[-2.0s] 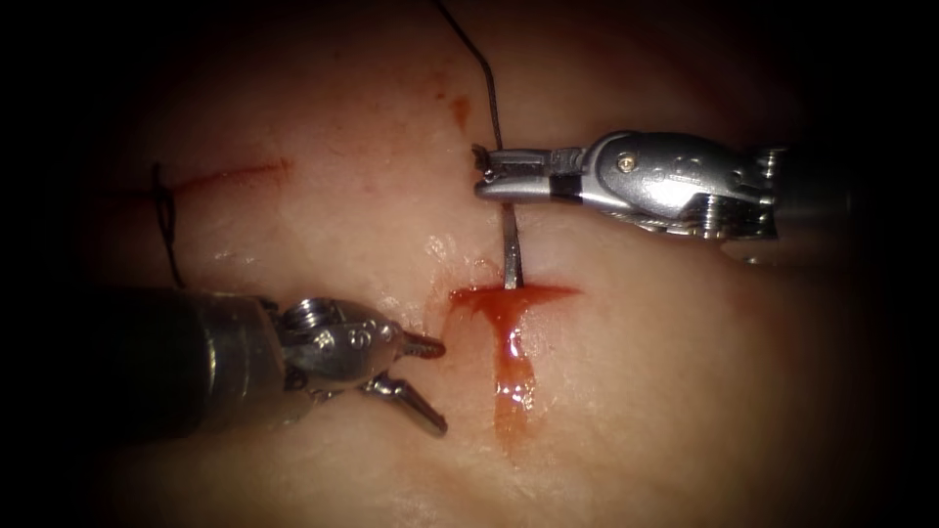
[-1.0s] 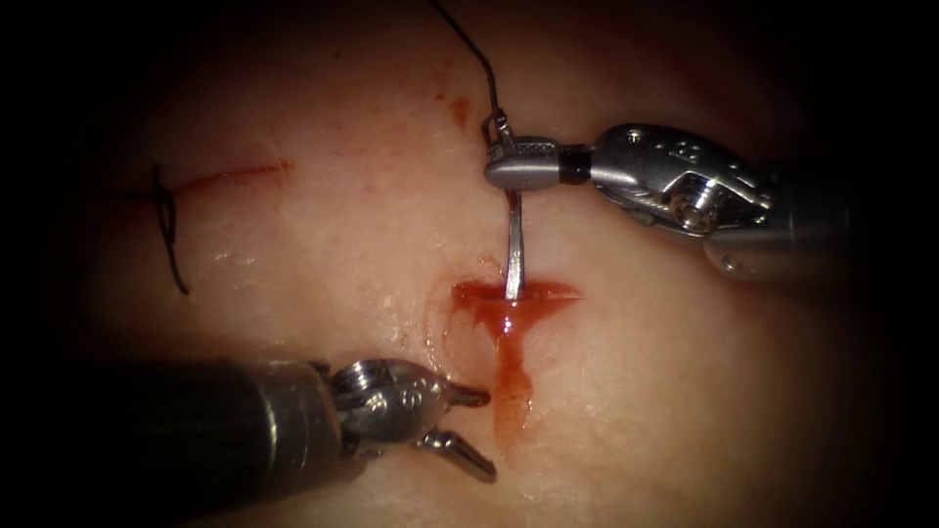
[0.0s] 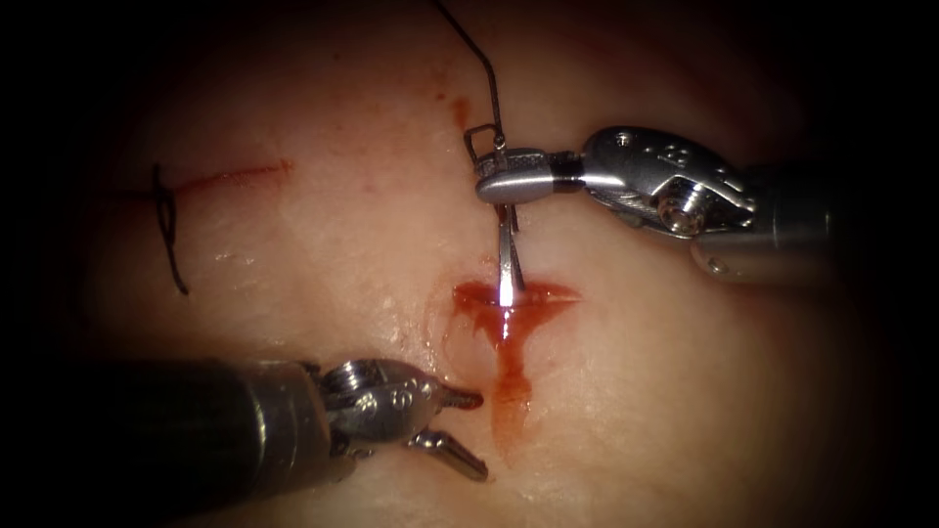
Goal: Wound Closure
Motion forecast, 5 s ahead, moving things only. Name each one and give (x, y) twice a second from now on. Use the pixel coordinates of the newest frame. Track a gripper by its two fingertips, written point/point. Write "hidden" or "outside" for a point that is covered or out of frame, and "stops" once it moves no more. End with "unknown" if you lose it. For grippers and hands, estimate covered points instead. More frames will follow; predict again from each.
curved suture needle: (506, 239) (505, 242) (491, 258) (490, 269) (497, 272) (505, 298) (508, 313) (507, 308) (507, 295) (508, 289) (500, 287)
black suture thread: (494, 114) (494, 114) (494, 131) (494, 137) (493, 138) (488, 151) (487, 157) (490, 153) (490, 151) (490, 150) (480, 161)
left gripper: (480, 402)/(484, 475) (478, 400)/(483, 474) (479, 404)/(483, 475) (482, 405)/(484, 475) (483, 408)/(486, 476) (484, 407)/(486, 473) (481, 406)/(483, 471) (487, 393)/(490, 464) (512, 361)/(518, 446) (534, 331)/(543, 422) (550, 336)/(554, 384)
right gripper: (478, 166)/(477, 189) (477, 166)/(475, 189) (457, 178)/(461, 204) (451, 187)/(458, 216) (461, 198)/(465, 223) (467, 243)/(471, 262) (466, 249)/(474, 266) (493, 220)/(507, 249) (578, 224)/(595, 274) (610, 232)/(629, 292) (609, 232)/(628, 292)

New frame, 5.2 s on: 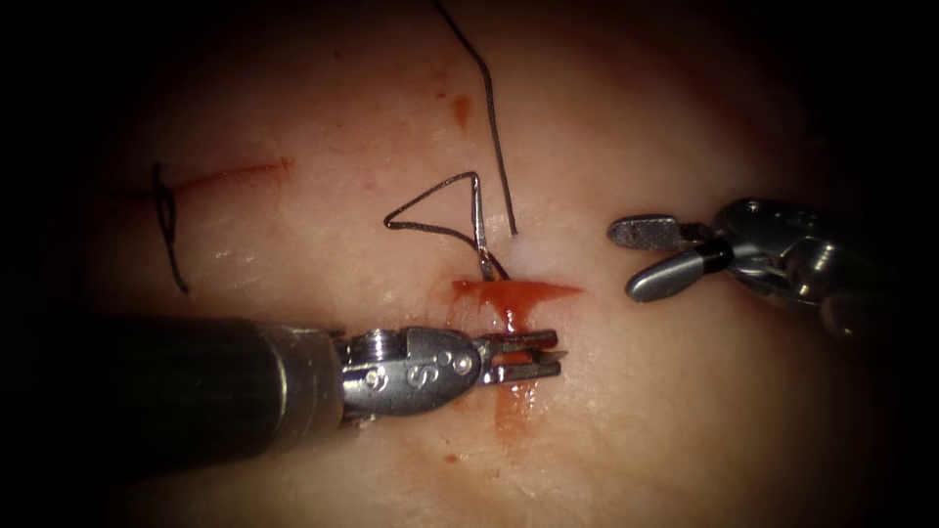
curved suture needle: (497, 286) (512, 356) (529, 401) (477, 216) (445, 38) (392, 89) (330, 132) (339, 149) (373, 214) (389, 292) (321, 285)
black suture thread: (475, 166) (490, 184) (502, 184) (500, 180) (484, 160) (459, 157) (436, 164) (444, 176) (475, 219) (533, 299) (520, 285)
left gripper: (556, 337)/(559, 368) (568, 419)/(568, 450) (584, 474)/(580, 510) (541, 273)/(546, 318) (506, 81)/(514, 125) (445, 150)/(452, 189) (380, 194)/(387, 229) (390, 211)/(398, 248) (423, 279)/(431, 317) (409, 370)/(416, 409) (314, 365)/(321, 404)
right gripper: (609, 232)/(628, 292) (622, 243)/(643, 305) (626, 244)/(647, 308) (622, 249)/(643, 314) (605, 273)/(621, 346) (543, 276)/(528, 359) (525, 286)/(505, 364) (514, 309)/(505, 358) (572, 383)/(571, 396) outside outside

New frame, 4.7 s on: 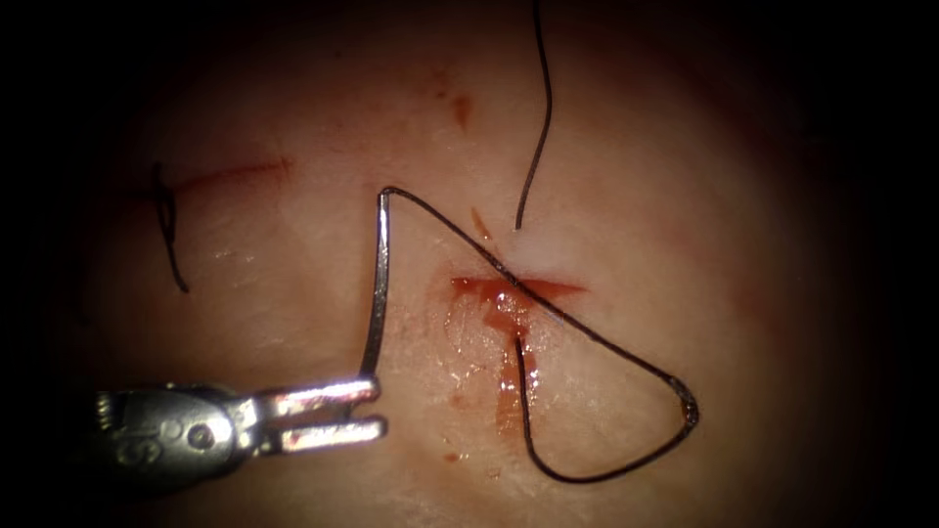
curved suture needle: (377, 305) (284, 271) (214, 238) (230, 216) (249, 217) (263, 233) (262, 255) (264, 256) (270, 262) stops
black suture thread: (546, 308) (503, 270) (471, 236) (475, 216) (487, 239) (497, 288) (488, 324) (478, 323) stops
left gripper: (377, 389)/(384, 427) (272, 349)/(278, 389) (192, 312)/(198, 352) (212, 290)/(218, 329) (236, 289)/(242, 325) (252, 305)/(258, 341) (252, 330)/(257, 367) (253, 332)/(258, 369) (258, 337)/(264, 375) (263, 342)/(269, 380) (263, 342)/(270, 380)
right gripper: outside outside (597, 334)/(579, 429) (509, 307)/(497, 396) (553, 398)/(546, 445) (597, 469)/(594, 485) outside outside outside (575, 302)/(574, 389) (533, 322)/(534, 392)

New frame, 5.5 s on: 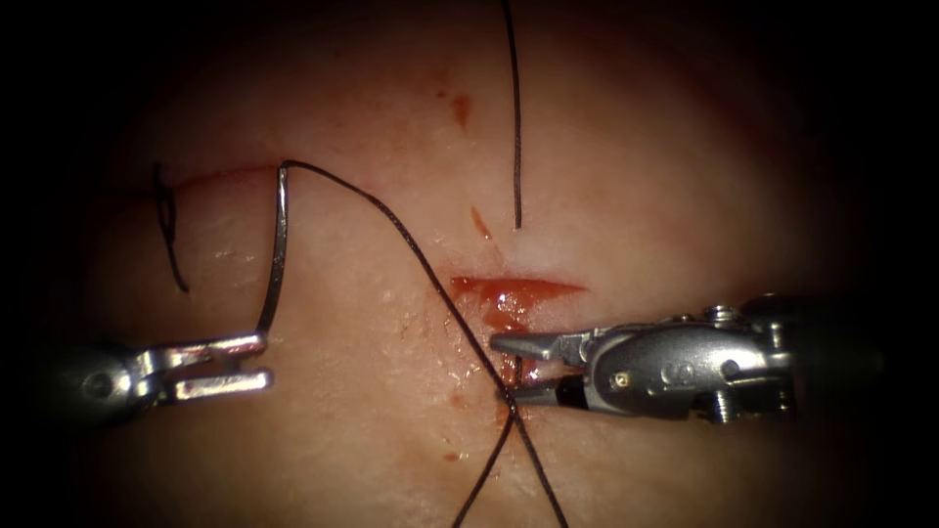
curved suture needle: (276, 267) (277, 264) (274, 267) (270, 271) (265, 276) (246, 288) (224, 315) (163, 351) (216, 399) (302, 451) (333, 468)
black suture thread: (478, 323) (490, 323) (490, 323) (489, 308) (495, 302) (530, 332) (548, 332) (538, 336) (555, 348) (580, 361) (589, 367)
left gripper: (264, 342)/(271, 380) (267, 340)/(273, 378) (263, 345)/(268, 381) (259, 348)/(265, 385) (254, 353)/(260, 390) (231, 367)/(236, 405) (205, 400)/(211, 439) (131, 443)/(136, 482) outside outside outside
right gripper: (490, 342)/(494, 395) (537, 296)/(536, 384) (494, 320)/(500, 400) (591, 396)/(593, 440) (668, 458)/(668, 472) outside outside outside outside (600, 211)/(594, 301) (579, 243)/(574, 316)

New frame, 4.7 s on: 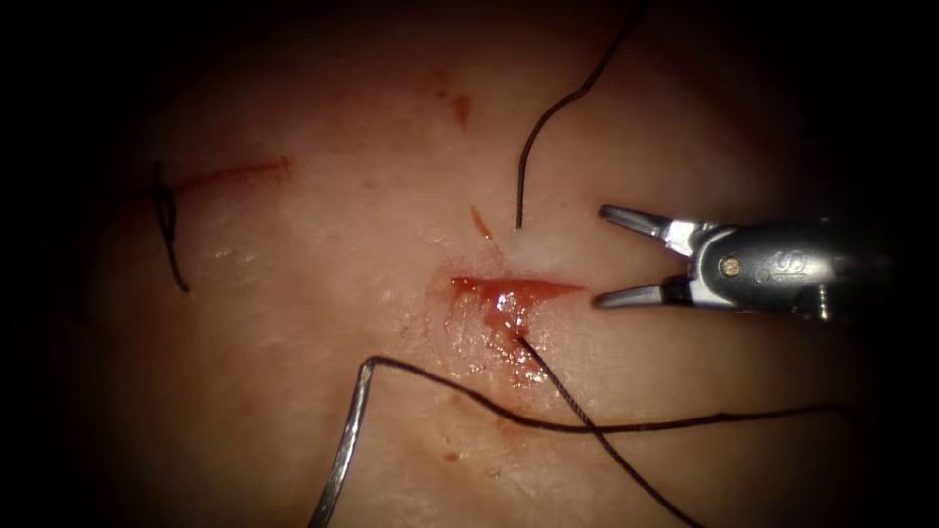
curved suture needle: (336, 472) (330, 465) (324, 459) (319, 452) (313, 449) (308, 447) (284, 439) (288, 417) (286, 401) stops
black suture thread: (590, 367) (588, 368) (587, 369) (580, 370) (555, 374) (546, 380) (536, 386) (533, 385) (535, 379) (533, 376) (527, 370)
right gripper: (600, 211)/(594, 301) (564, 264)/(561, 327) (529, 316)/(527, 353) (519, 370)/(519, 386) (613, 429)/(611, 444) (681, 473)/(680, 488) (732, 384)/(726, 447) (689, 197)/(666, 285) (552, 156)/(521, 221) (512, 161)/(487, 214) (512, 151)/(501, 174)

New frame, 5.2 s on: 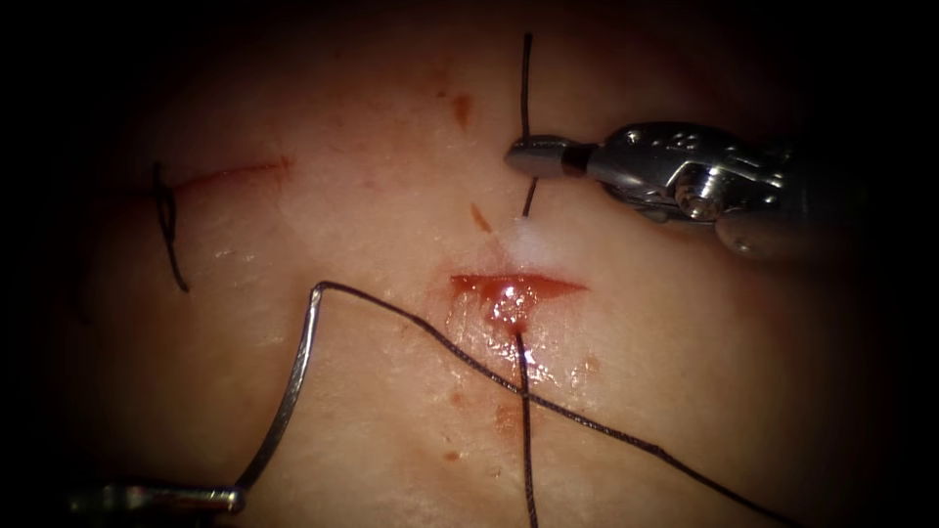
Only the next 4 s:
curved suture needle: (288, 400) (352, 400) (546, 323) (772, 227) (704, 264) stops
black suture thread: (525, 368) (542, 355) (542, 336) (537, 315) (521, 283) stops
left gripper: (242, 494)/(241, 507) (313, 497)/(312, 511) (542, 384)/(542, 408) (810, 243)/(811, 279) (674, 138)/(682, 301) (555, 230)/(562, 395) (518, 358)/(522, 493) (548, 421)/(541, 519) (601, 463)/(584, 526)
right gripper: (512, 147)/(506, 158) (523, 92)/(496, 146) outside outside outside outside outside outside outside

